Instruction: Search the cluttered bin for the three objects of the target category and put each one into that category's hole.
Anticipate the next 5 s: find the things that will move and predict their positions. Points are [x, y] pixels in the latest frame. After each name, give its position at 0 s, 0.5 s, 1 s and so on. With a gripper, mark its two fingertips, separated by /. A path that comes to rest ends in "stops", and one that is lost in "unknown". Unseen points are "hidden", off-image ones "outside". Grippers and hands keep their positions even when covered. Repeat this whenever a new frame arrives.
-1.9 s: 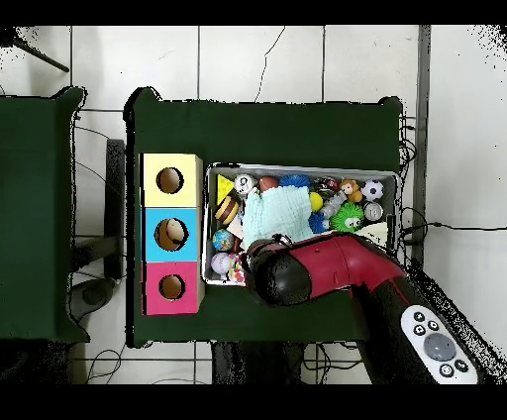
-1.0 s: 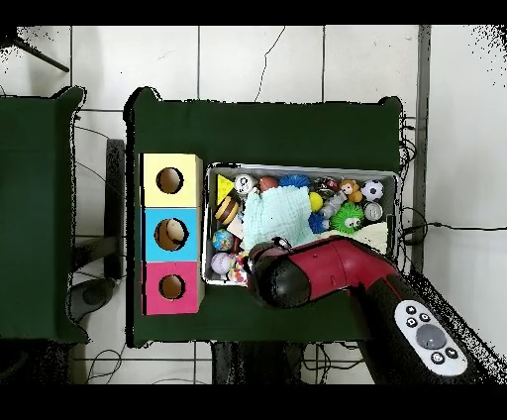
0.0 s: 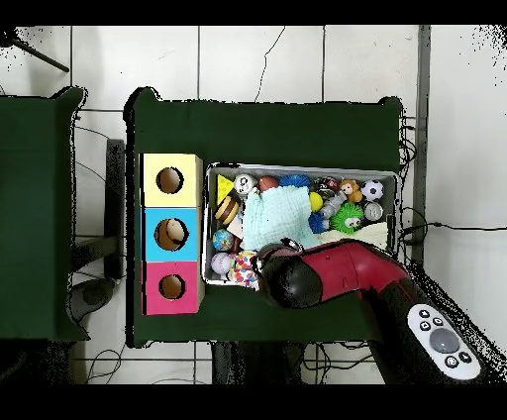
gripper: [264, 253]/[278, 244] [260, 255]/[274, 247] [260, 262]/[272, 253] [261, 262]/[273, 253] [280, 258]/[294, 250] [308, 244]/[321, 237] [311, 228]/[324, 221] [314, 212]/[327, 204] [316, 217]/[327, 207] [329, 212]/[341, 202] [343, 208]/[357, 198]

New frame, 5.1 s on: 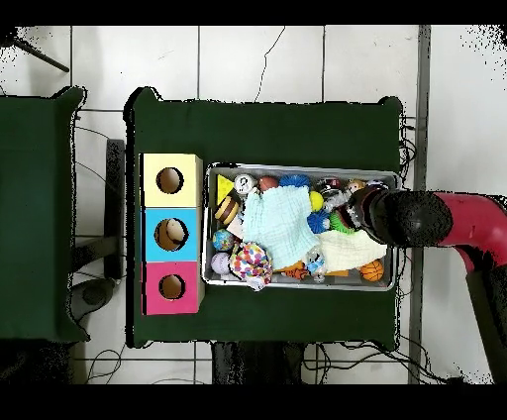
gripper: [344, 206]/[358, 196] [351, 196]/[364, 187] [347, 194]/[360, 186] [346, 194]/[359, 185] [353, 185]/[365, 176] [354, 182]/[366, 172] [354, 181]/[365, 171] [354, 181]/[365, 171] [353, 180]/[365, 171] [353, 179]/[365, 170] [348, 171]/[355, 166]

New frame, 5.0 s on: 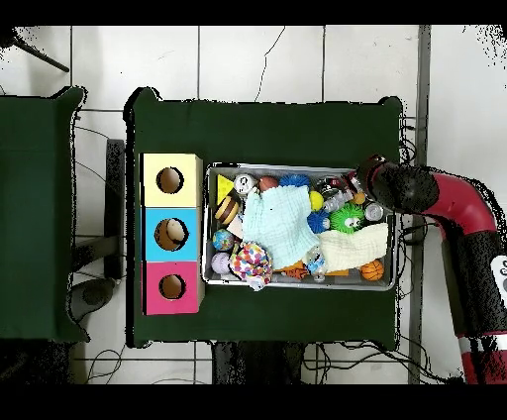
gripper: [347, 172]/[356, 165] [348, 171]/[354, 166] [348, 171]/[354, 166] [351, 177]/[358, 171] [339, 187]/[350, 176] [325, 189]/[335, 178] [323, 194]/[333, 182] [352, 201]/[364, 191] [377, 215]/[388, 205] [359, 216]/[369, 205] [342, 212]/[352, 201]

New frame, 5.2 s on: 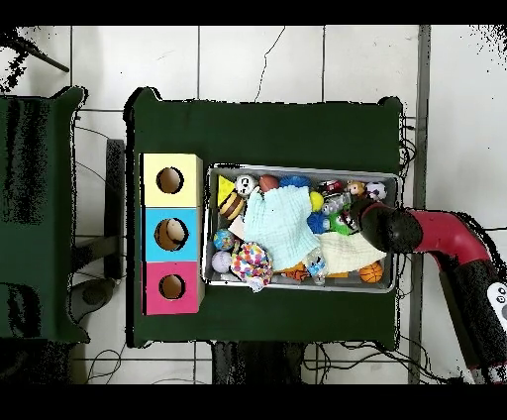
gripper: [345, 208]/[355, 197] [350, 207]/[359, 195] [362, 201]/[372, 189] [359, 198]/[369, 186] [341, 201]/[349, 188] [347, 200]/[357, 187] [356, 197]/[365, 185] [352, 191]/[361, 178] stops

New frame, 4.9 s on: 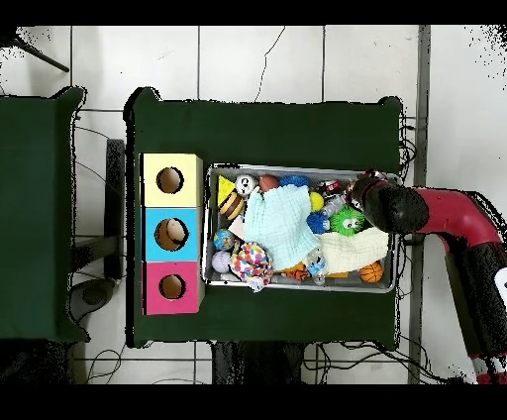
gripper: [352, 189]/[361, 177] [359, 192]/[368, 180] [381, 204]/[391, 193] [376, 210]/[386, 199] [359, 204]/[371, 194] [351, 195]/[363, 186] [359, 190]/[371, 181] [359, 189]/[371, 181] [358, 189]/[371, 181] [352, 188]/[365, 180] [346, 188]/[357, 180]

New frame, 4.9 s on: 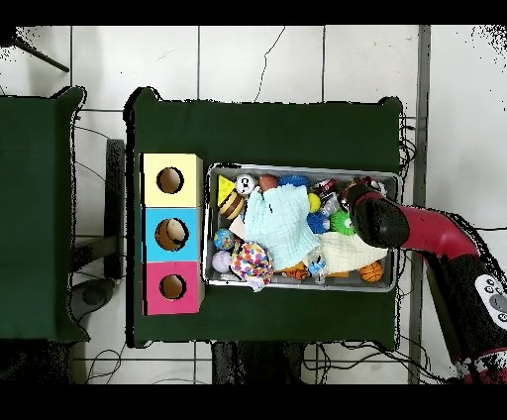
brown monkey toy: [354, 192] [355, 192] [355, 192] [355, 192] [357, 192] [359, 193] [358, 193] [357, 192] [356, 192] [359, 201] [357, 209]
gripper: [345, 188]/[357, 180] [351, 184]/[351, 184] [348, 187]/[355, 183] [346, 189]/[359, 181] [353, 191]/[365, 183] [357, 191]/[370, 184] [352, 190]/[364, 183] [354, 188]/[359, 185] [355, 188]/[359, 186] [359, 202]/[363, 200] [348, 207]/[352, 204]

